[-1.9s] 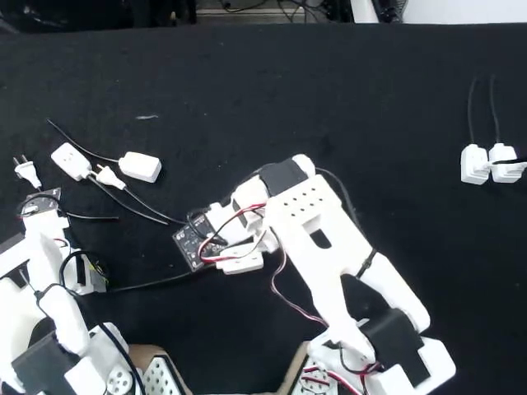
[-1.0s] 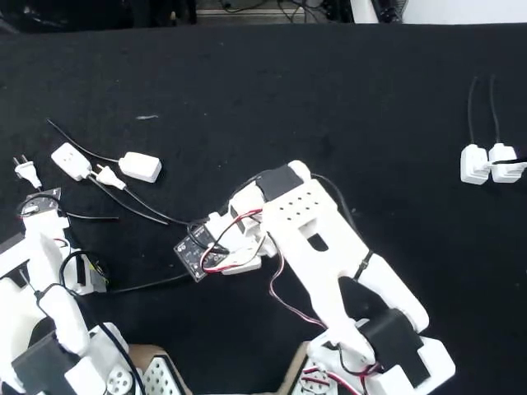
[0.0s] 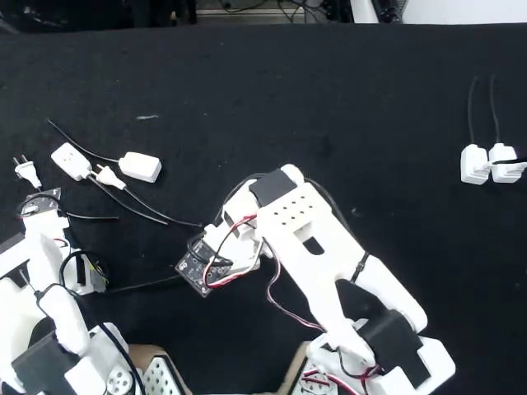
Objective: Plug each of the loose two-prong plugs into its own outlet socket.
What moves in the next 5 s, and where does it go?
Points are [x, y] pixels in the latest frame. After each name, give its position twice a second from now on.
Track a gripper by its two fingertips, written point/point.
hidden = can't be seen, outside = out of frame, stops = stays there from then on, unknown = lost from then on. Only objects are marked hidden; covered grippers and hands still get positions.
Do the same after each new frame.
right gripper: [241, 246]/[249, 252] [239, 250]/[246, 256] [237, 252]/[245, 259] [238, 253]/[245, 259] [238, 253]/[245, 259] [238, 253]/[245, 259] [238, 251]/[245, 259] [238, 252]/[245, 259] [239, 253]/[245, 260] stops

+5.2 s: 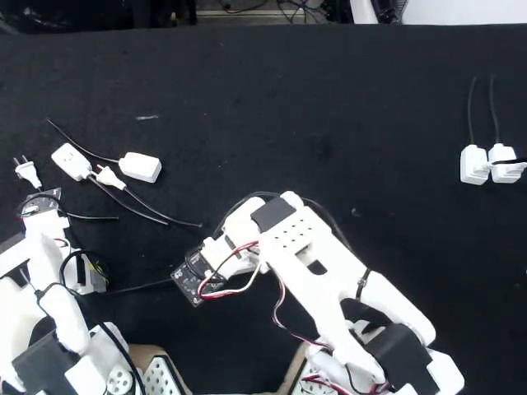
white socket with inserted plug: [237, 258] [236, 259] [236, 259] [236, 260] [235, 261] [232, 267] [238, 257] [244, 247] [295, 225] [357, 200] [418, 175]
right gripper: [239, 253]/[246, 263] [236, 247]/[245, 267] [235, 244]/[243, 268] [233, 242]/[240, 270] [232, 242]/[238, 273] [228, 253]/[236, 281] [236, 243]/[240, 272] [243, 232]/[245, 262] [298, 214]/[291, 237] [365, 192]/[348, 208] [432, 171]/[405, 179]

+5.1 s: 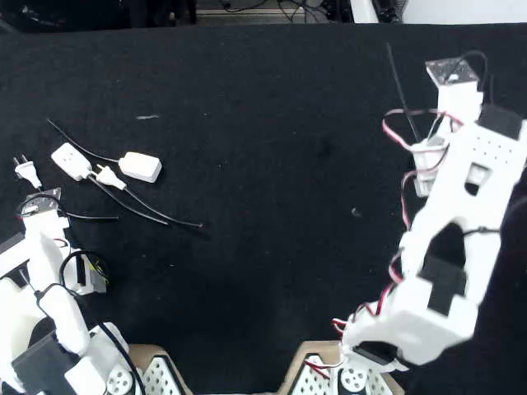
white socket with inserted plug: [431, 170] [434, 167] [438, 165] [441, 164] [441, 162] [433, 168] [431, 166] [431, 166] hidden [431, 166] [431, 166]
right gripper: [445, 167]/[416, 174] [449, 164]/[419, 170] [453, 164]/[424, 168] [456, 164]/[426, 166] [456, 162]/[427, 165] [449, 166]/[418, 170] [450, 155]/[415, 159] [458, 119]/[426, 119] [421, 106]/[390, 106] [394, 120]/[364, 123] [383, 133]/[353, 137]

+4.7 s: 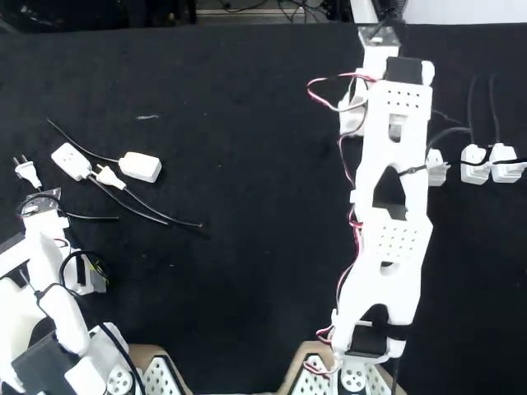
right gripper: [384, 125]/[353, 129] [382, 138]/[352, 142] [378, 165]/[349, 170] [411, 170]/[383, 174] [436, 165]/[408, 167] [435, 165]/[408, 168] [442, 162]/[416, 167] [445, 163]/[419, 168] [432, 161]/[406, 167] [411, 156]/[385, 162] [307, 194]/[282, 205]

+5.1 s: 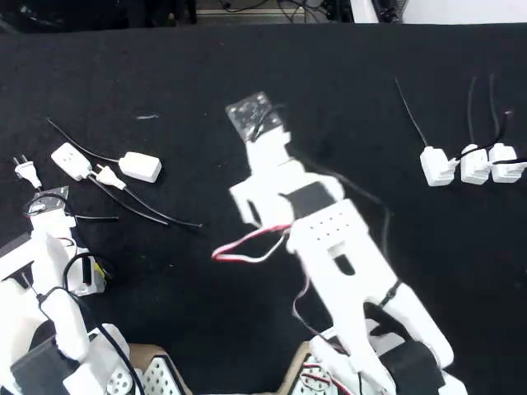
white socket with black cord: [72, 162] [72, 162] [72, 162] [72, 162] [72, 162] [72, 162] [69, 164] [61, 158] [58, 149] [53, 163] hidden
left gripper: [91, 267]/[82, 269] [91, 267]/[82, 269] [79, 226]/[66, 234] [68, 185]/[49, 199] [63, 152]/[39, 171] [84, 149]/[54, 171] [80, 154]/[54, 175] [72, 148]/[50, 167] [70, 140]/[47, 158] [66, 156]/[41, 171] [68, 191]/[42, 189]
right gripper: [282, 203]/[258, 216] [275, 221]/[254, 232] [268, 229]/[248, 241] [260, 237]/[242, 250] [254, 244]/[238, 258] [254, 244]/[238, 258] [254, 244]/[238, 258] [254, 244]/[238, 258] [254, 244]/[238, 258] [254, 244]/[238, 258] [272, 234]/[254, 246]

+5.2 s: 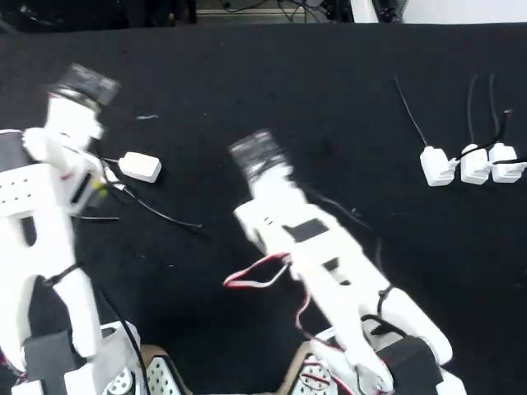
white socket with black cord: hidden [178, 269] [183, 280] [185, 281] [177, 250] [173, 241] [179, 252] [183, 261] [186, 268] stops
left gripper: [72, 209]/[47, 197] [163, 269]/[147, 248] [169, 276]/[153, 254] [172, 294]/[159, 270] [161, 275]/[147, 252] [152, 255]/[134, 234] [164, 259]/[143, 239] [173, 264]/[152, 244] [178, 266]/[158, 247] [182, 265]/[162, 247] [183, 266]/[164, 248]
right gripper: [283, 227]/[264, 238] [329, 210]/[308, 212] [338, 207]/[316, 207] [336, 207]/[314, 208] [333, 208]/[310, 210] [332, 208]/[310, 210] [332, 208]/[310, 210] [330, 208]/[308, 210] stops

